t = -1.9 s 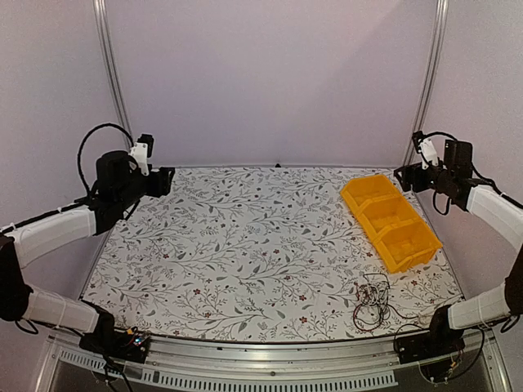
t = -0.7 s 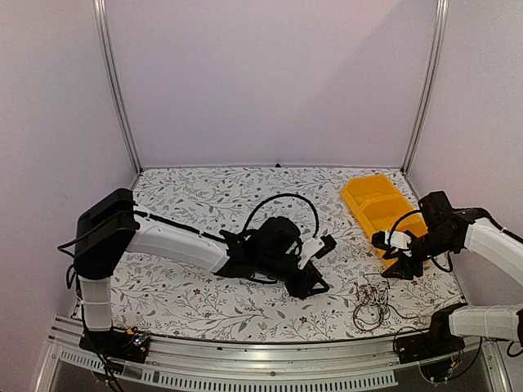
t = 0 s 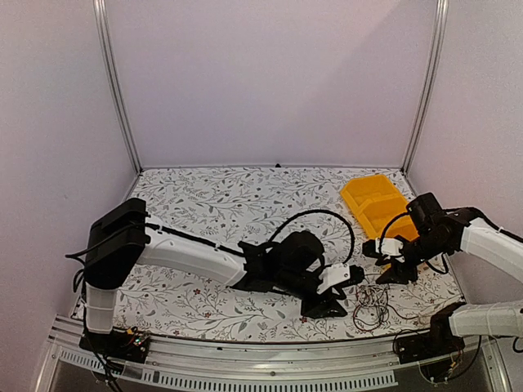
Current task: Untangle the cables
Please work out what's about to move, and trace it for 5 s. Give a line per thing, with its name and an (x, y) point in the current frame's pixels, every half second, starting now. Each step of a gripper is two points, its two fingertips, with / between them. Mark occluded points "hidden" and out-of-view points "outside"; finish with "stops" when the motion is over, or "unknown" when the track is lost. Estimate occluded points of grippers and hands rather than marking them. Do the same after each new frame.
thin black cable: (374, 296) (374, 296) (374, 297) (373, 296) (363, 286) (334, 263) (312, 236) (321, 213) (330, 189) (332, 243) (325, 259)
thin black cable: (373, 300) (373, 300) (374, 301) (374, 301) (367, 293) (339, 275) (308, 264) (307, 267) (306, 270) (304, 274) (304, 274)
red cable: (375, 312) (375, 312) (376, 313) (376, 312) (368, 308) (347, 304) (328, 305) stops
thin white cable: (370, 301) (370, 301) (371, 302) (371, 301) (365, 295) (338, 286) (307, 284) stops
robot's left gripper: (345, 300)/(345, 316) (317, 293)/(320, 307) (308, 267)/(315, 279) (304, 266)/(311, 277) (295, 258)/(303, 273) (314, 240)/(323, 258) (335, 244)/(341, 254) (329, 257)/(334, 265) (306, 267)/(309, 271) (293, 255)/(294, 256) (293, 255)/(293, 256)
robot's right gripper: (377, 282)/(377, 265) (375, 295)/(371, 277) (371, 312)/(364, 294) (361, 303)/(361, 302) (330, 262)/(330, 261) (305, 214)/(305, 214) (302, 148)/(302, 148) (340, 30)/(340, 30) (355, 53)/(356, 53) (355, 195)/(360, 189) (343, 250)/(343, 234)

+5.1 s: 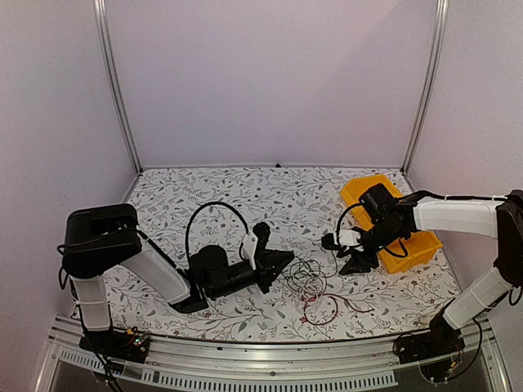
thin black cable: (323, 261) (320, 262) (316, 238) (318, 204) (340, 174) (368, 143) (381, 138) (378, 155) (383, 168) (386, 172) (365, 153)
robot's left gripper: (292, 254)/(292, 255) (288, 254)/(289, 254) (282, 250)/(282, 251) (272, 228)/(283, 238) (303, 223)/(314, 234) (303, 250)/(312, 259) (282, 234)/(292, 243) (267, 238)/(279, 247) (258, 237)/(270, 247) (253, 196)/(273, 208) (270, 177)/(292, 193)
robot's right gripper: (341, 273)/(339, 256) (328, 285)/(326, 273) (319, 213)/(319, 212) (317, 155)/(317, 155) (321, 86)/(321, 86) (363, 47)/(363, 46) (392, 96)/(392, 96) (382, 112)/(383, 112) (393, 140)/(393, 140) (393, 140)/(394, 140) (375, 117)/(375, 117)

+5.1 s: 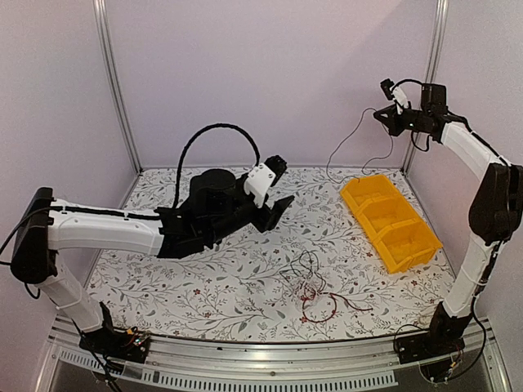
thin black cable: (362, 150) (377, 169) (382, 176) (377, 179) (362, 182) (368, 190) (371, 193) (368, 201) (364, 209) stops
robot's left gripper: (272, 180)/(292, 198) (260, 182)/(278, 201) (261, 182)/(278, 202) (263, 182)/(280, 202) (262, 180)/(281, 200) (267, 186)/(284, 206) (268, 187)/(286, 209) (272, 190)/(289, 213) (275, 193)/(292, 217) (276, 196)/(293, 220) (277, 198)/(293, 222)
robot's right gripper: (376, 116)/(376, 115) (393, 144)/(393, 144) (396, 148)/(396, 148) (379, 161)/(380, 161) (360, 171)/(360, 170) (377, 186)/(377, 186) (373, 188)/(379, 185) (387, 177)/(398, 170) (391, 214)/(400, 209) (376, 223)/(382, 215) (380, 225)/(383, 215)

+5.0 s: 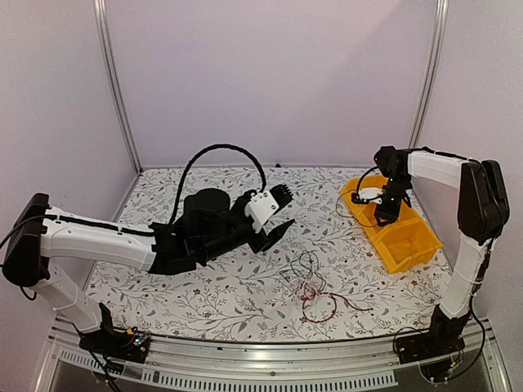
thin black cable: (362, 208) (365, 202) (368, 195) (368, 186) (366, 183) (366, 189) (365, 191) (362, 196) stops
robot's left gripper: (277, 198)/(293, 222) (278, 199)/(294, 223) (279, 200)/(295, 225) (280, 203)/(296, 227) (281, 205)/(296, 229) (282, 206)/(297, 231) (283, 208)/(298, 233) stops
robot's right gripper: (380, 225)/(383, 215) (381, 221)/(381, 221) (376, 179)/(376, 179) (368, 160)/(368, 160) (369, 165)/(369, 164) (387, 178)/(388, 177) (380, 187)/(380, 187) (380, 190)/(383, 182) (364, 190)/(369, 179) (342, 214)/(346, 206) (346, 220)/(348, 211)

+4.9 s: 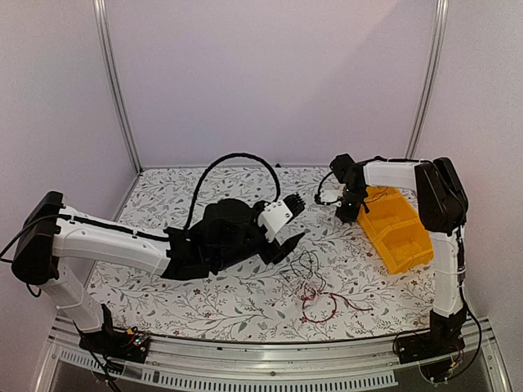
robot's left gripper: (284, 210)/(302, 235) (285, 211)/(303, 236) (286, 212)/(304, 237) (287, 213)/(305, 239) (288, 213)/(305, 240) (288, 214)/(305, 240) (288, 214)/(305, 240) (289, 216)/(306, 242) (292, 204)/(309, 221) (281, 253)/(295, 261) (272, 269)/(281, 279)
robot's right gripper: (345, 221)/(348, 212) (346, 217)/(348, 208) (349, 215)/(349, 209) (345, 205)/(345, 205) (362, 177)/(362, 177) (366, 188)/(366, 188) (367, 196)/(367, 188) (380, 182)/(381, 173) (366, 178)/(374, 169) (342, 216)/(345, 205) (325, 245)/(326, 233)

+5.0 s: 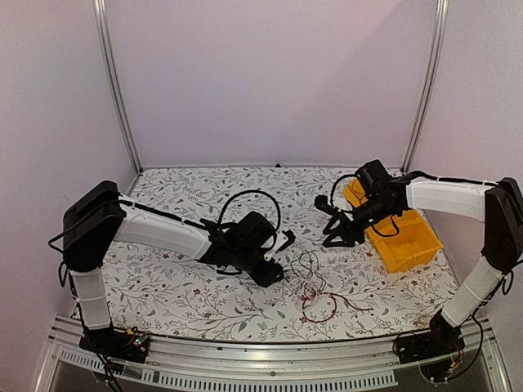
thin black cable: (303, 269) (303, 259) (300, 232) (309, 222) (313, 223) (312, 225) (311, 225) (311, 226) (311, 228) (305, 205) (294, 154)
robot's left gripper: (271, 268)/(282, 278) (283, 259)/(283, 259) (283, 186)/(283, 186) (288, 160)/(288, 160) (291, 172)/(291, 172) (275, 208)/(289, 221) (291, 213)/(305, 227) (320, 221)/(324, 223) (305, 246)/(305, 246) (286, 233)/(286, 233) (271, 125)/(271, 125)
robot's right gripper: (325, 245)/(325, 233) (322, 246)/(323, 235) (307, 200)/(309, 187) (311, 181)/(307, 167) (304, 196)/(304, 195) (303, 196)/(303, 195) (302, 196)/(302, 196) (302, 195)/(302, 195) (319, 178)/(319, 178) (346, 166)/(346, 166) (342, 175)/(342, 175)

